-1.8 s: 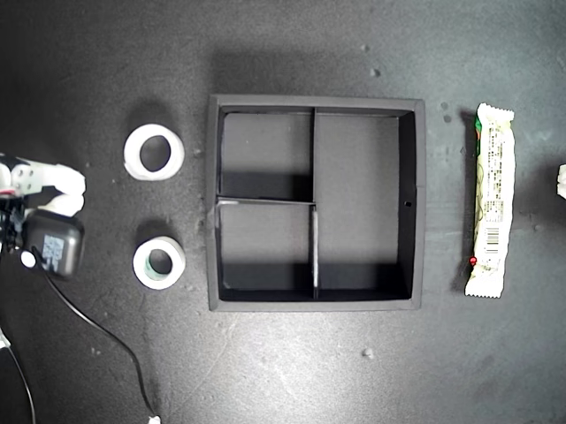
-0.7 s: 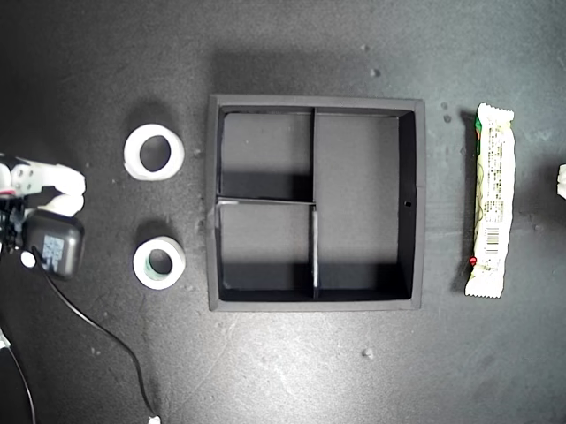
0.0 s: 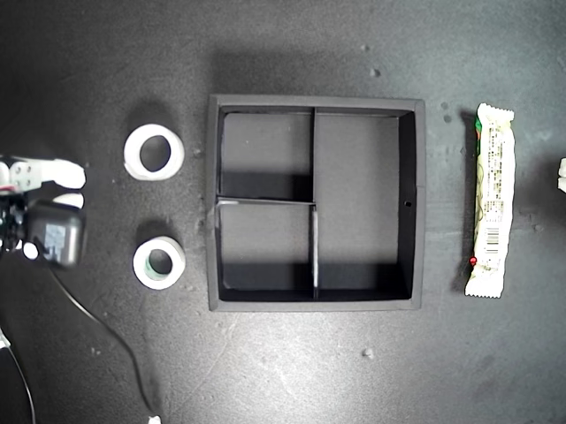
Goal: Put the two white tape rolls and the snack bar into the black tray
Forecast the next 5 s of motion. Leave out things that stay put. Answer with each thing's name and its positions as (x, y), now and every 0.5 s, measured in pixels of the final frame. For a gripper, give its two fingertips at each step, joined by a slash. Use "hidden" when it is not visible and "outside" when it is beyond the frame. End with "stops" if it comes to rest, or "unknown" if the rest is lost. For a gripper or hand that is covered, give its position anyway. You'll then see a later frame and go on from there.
robot's left gripper: (73, 200)/(73, 193) (91, 204)/(91, 204) (114, 202)/(115, 202) (127, 220)/(131, 213) (127, 221)/(131, 213) (128, 223)/(132, 217) (132, 226)/(155, 197) (120, 216)/(144, 185) (95, 206)/(122, 174) (99, 198)/(129, 159) (99, 198)/(129, 157)
robot's right gripper: outside (557, 190)/(560, 176) (548, 177)/(548, 175) (561, 178)/(561, 150) (555, 179)/(535, 147) (557, 215)/(527, 192) (557, 220)/(527, 198) (540, 218)/(505, 194) (532, 215)/(499, 192) (526, 215)/(498, 195) (511, 214)/(494, 203)

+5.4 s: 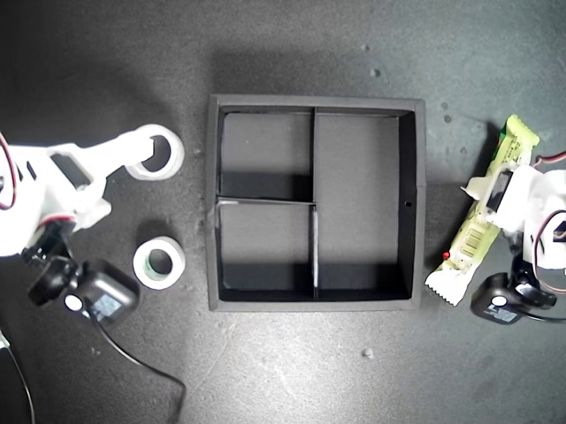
pale green wrapped snack bar: (485, 210) (460, 196) (436, 181) (412, 180) (388, 198) (375, 214) (362, 217) (359, 215) stops
robot's left gripper: (109, 203)/(139, 162) (106, 204)/(134, 164) (105, 204)/(132, 164) (108, 203)/(135, 163) (109, 201)/(137, 161) (112, 201)/(139, 160) (108, 201)/(135, 160) (106, 200)/(133, 160) (125, 196)/(155, 156) (135, 198)/(159, 162) (129, 205)/(151, 173)
robot's right gripper: (506, 220)/(491, 211) (514, 206)/(498, 200) (473, 173)/(454, 171) (420, 186)/(400, 186) (388, 210)/(368, 211) (379, 216)/(358, 217) (376, 206)/(339, 207) (395, 215)/(350, 216) (401, 200)/(365, 200) (396, 180)/(366, 178) (396, 178)/(368, 176)

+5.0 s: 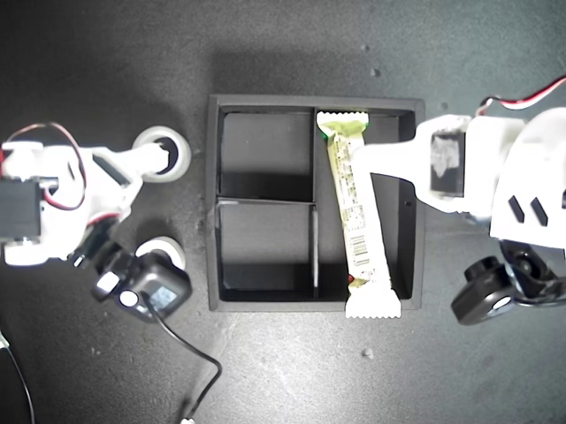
white tape roll: (161, 155) (161, 155) (159, 161) (159, 161) (160, 161) (159, 159) (201, 150) (242, 141) (267, 136) hidden hidden
robot's left gripper: (129, 205)/(151, 173) (143, 191)/(155, 172) (147, 188)/(154, 177) (149, 189)/(159, 174) (145, 191)/(156, 174) (148, 182)/(150, 179) (157, 176)/(159, 173) (223, 165)/(225, 163) (268, 168)/(270, 166) (257, 173)/(259, 171) (248, 173)/(263, 157)
robot's right gripper: (396, 178)/(368, 176) (410, 122)/(384, 115) (413, 107)/(388, 99) (411, 118)/(386, 110) (411, 116)/(386, 109) (413, 128)/(388, 121) (408, 142)/(384, 137) (409, 119)/(385, 111) (425, 54)/(401, 40) (428, 52)/(405, 38) (425, 63)/(401, 50)

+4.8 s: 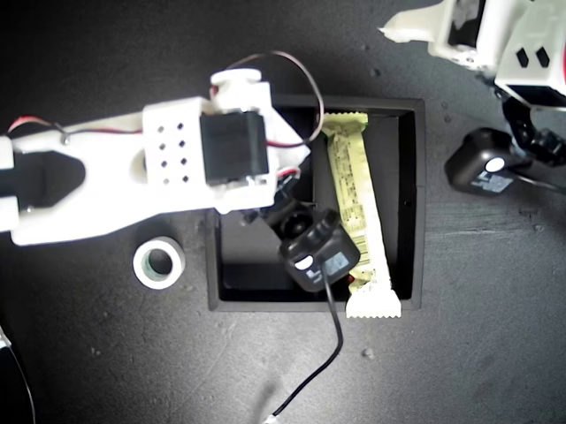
white tape roll with green core: (159, 262) (159, 262) (159, 262) (159, 262) (159, 262) (159, 262) (159, 263) (156, 264) (156, 269) (180, 269) (236, 264)
robot's left gripper: (252, 173)/(260, 165) (238, 174)/(259, 153) (196, 186)/(221, 162) (132, 209)/(153, 185) (116, 259)/(136, 236) (124, 298)/(144, 277) (127, 297)/(147, 277) (132, 293)/(148, 275) (145, 282)/(147, 280) (155, 282)/(157, 280) (223, 284)/(226, 281)
robot's right gripper: (426, 57)/(403, 43) (424, 67)/(401, 54) (465, 116)/(443, 105) (529, 175)/(507, 161) (533, 183)/(512, 169) (535, 196)/(516, 183) (534, 197)/(515, 185) (534, 199)/(516, 188) (532, 210)/(514, 201) stops

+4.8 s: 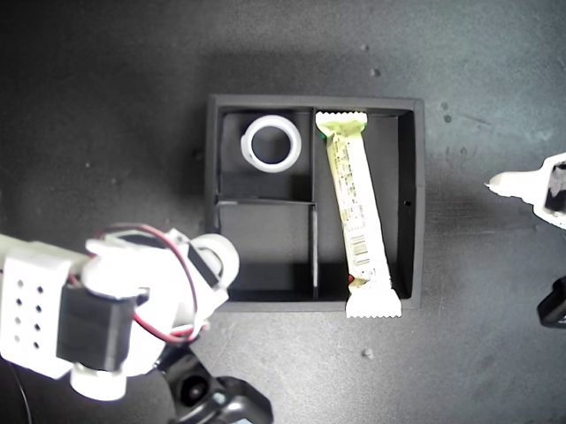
white tape roll with green core: (208, 264) (279, 263) (277, 248) (277, 245) (277, 242) stops
robot's left gripper: (192, 282)/(194, 280) (261, 284)/(264, 282) (258, 272)/(261, 270) (241, 272)/(266, 252) (195, 274)/(220, 257) (96, 233)/(96, 233) (96, 228)/(96, 228) (103, 234)/(103, 233) (105, 234)/(105, 234) (91, 231)/(91, 231) (70, 238)/(70, 238)
robot's right gripper: (529, 213)/(512, 204) (529, 215)/(513, 206) (530, 217)/(513, 208) (530, 217)/(514, 209) (532, 214)/(517, 207) (553, 191)/(543, 181) (555, 185)/(554, 179) (547, 195)/(547, 194) (547, 192)/(547, 192) (562, 199)/(562, 198) outside

